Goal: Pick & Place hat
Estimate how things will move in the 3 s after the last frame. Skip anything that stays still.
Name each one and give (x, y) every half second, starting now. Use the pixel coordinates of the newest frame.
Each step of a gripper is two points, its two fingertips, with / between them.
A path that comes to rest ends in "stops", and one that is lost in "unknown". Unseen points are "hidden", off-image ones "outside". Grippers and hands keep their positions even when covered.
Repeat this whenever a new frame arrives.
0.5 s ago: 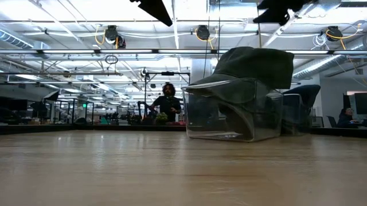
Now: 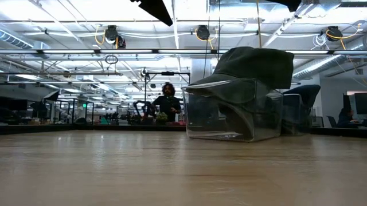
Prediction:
robot's left gripper: (171, 24)/(172, 24) (171, 18)/(171, 17) (129, 4)/(129, 3) (98, 32)/(98, 31) (91, 50)/(91, 49) (90, 54)/(89, 54) (90, 55)/(89, 55)
robot's right gripper: outside outside/(265, 9) outside/(291, 2) (283, 35)/(282, 44) (275, 48)/(275, 56) (274, 65)/(275, 70) (274, 66)/(275, 71)

